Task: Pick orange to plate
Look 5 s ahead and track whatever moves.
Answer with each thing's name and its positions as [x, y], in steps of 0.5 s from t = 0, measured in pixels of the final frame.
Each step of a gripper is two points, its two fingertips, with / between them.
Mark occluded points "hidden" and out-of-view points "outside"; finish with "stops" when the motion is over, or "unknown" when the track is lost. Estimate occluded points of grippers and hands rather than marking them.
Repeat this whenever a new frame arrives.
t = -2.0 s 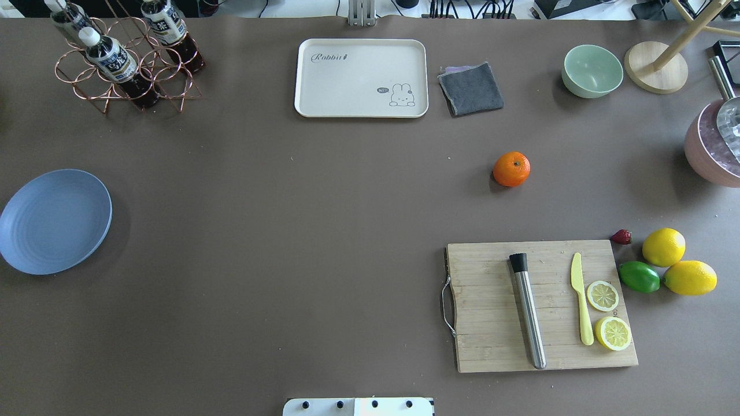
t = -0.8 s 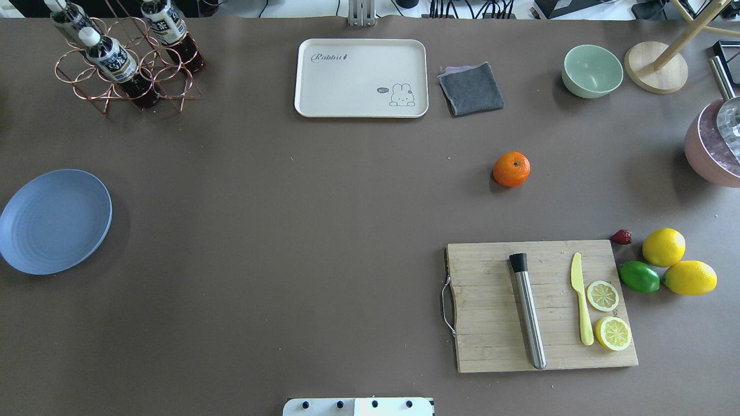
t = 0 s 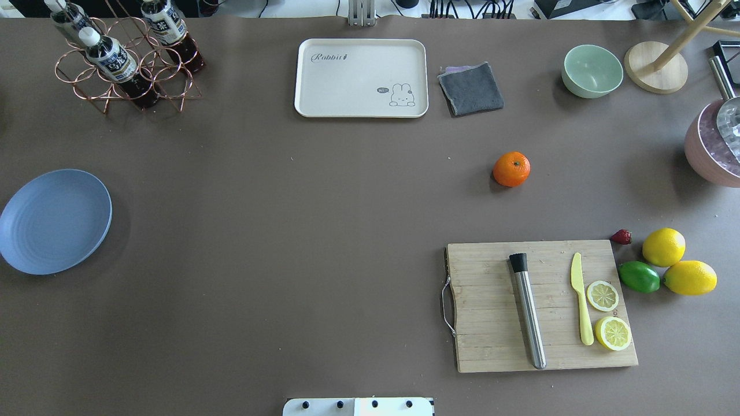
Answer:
robot's left gripper: outside outside outside outside outside outside outside outside outside outside/[7, 189] outside/[21, 211]
robot's right gripper: outside outside outside outside outside outside outside outside outside outside [717, 98]/outside

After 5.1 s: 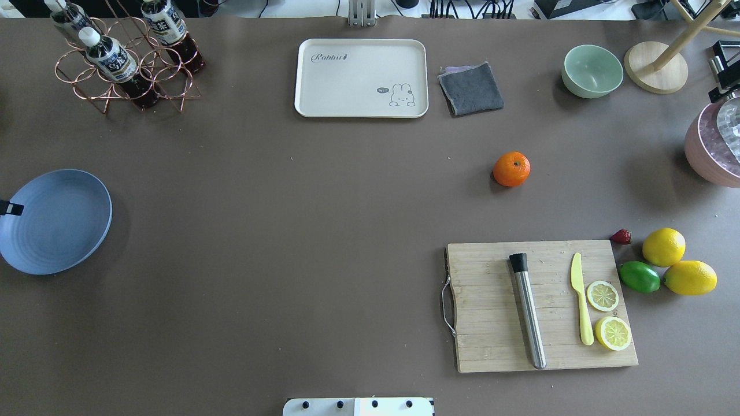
blue plate: [54, 222] [54, 222] [54, 222] [51, 226] [58, 220] [102, 182] [182, 158] [274, 165] [348, 220] [365, 242] [366, 247]
robot's left gripper: outside/[22, 212] outside/[27, 222] [1, 225]/[20, 230] [11, 233]/[15, 234] [14, 217]/[15, 217] [42, 179]/[43, 179] [134, 164]/[135, 164] [218, 174]/[220, 173] [297, 226]/[299, 226] [314, 249]/[316, 249] [308, 256]/[321, 253]
robot's right gripper: [714, 98]/outside [707, 98]/outside [707, 98]/outside [707, 98]/outside [706, 95]/outside [705, 89]/outside [658, 87]/[705, 86] [570, 116]/[615, 119] [534, 149]/[578, 152] [514, 159]/[556, 160] [495, 154]/[537, 155]

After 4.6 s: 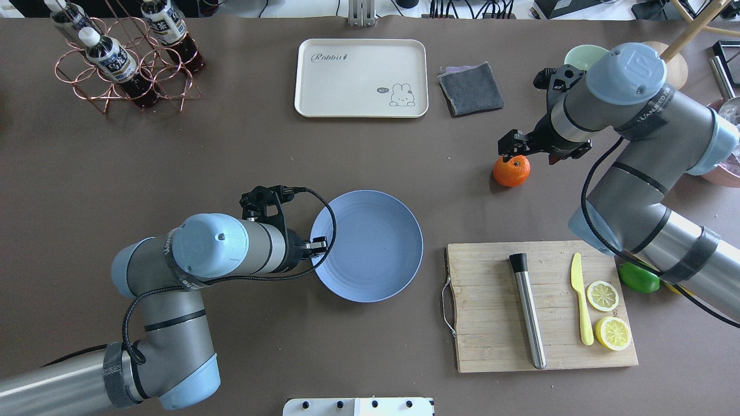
orange: [511, 169] [511, 169] [512, 169] [511, 163] [494, 156] [438, 178] [389, 216] [370, 246] stops
robot's left gripper: [314, 251]/[316, 251] [303, 257]/[325, 253] [296, 262]/[336, 256] [296, 260]/[336, 254] [277, 225]/[317, 222] [202, 159]/[243, 162] [121, 133]/[164, 142] [90, 140]/[134, 148] [89, 142]/[133, 150] [92, 145]/[135, 153] [39, 140]/[83, 152]
robot's right gripper: [506, 158]/[548, 159] [493, 153]/[534, 154] [492, 164]/[532, 164] [494, 162]/[525, 163] [480, 146]/[514, 149] [421, 165]/[456, 170] [365, 214]/[401, 218] [351, 241]/[386, 242] [354, 243]/[388, 244] [347, 223]/[392, 226] [419, 163]/[471, 167]

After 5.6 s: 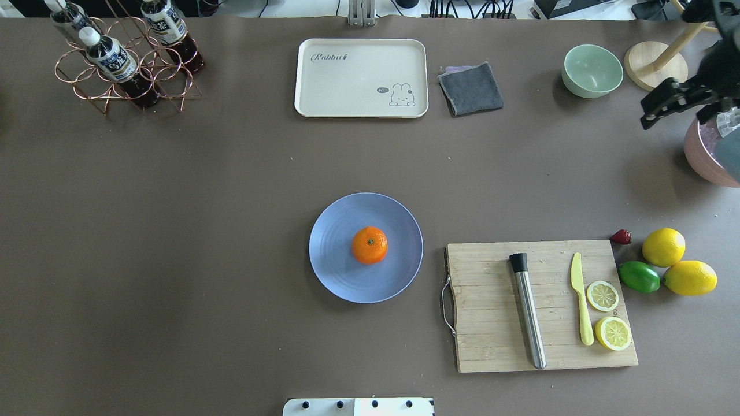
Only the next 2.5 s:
robot's right gripper: [641, 126]/[693, 120] outside outside outside outside outside

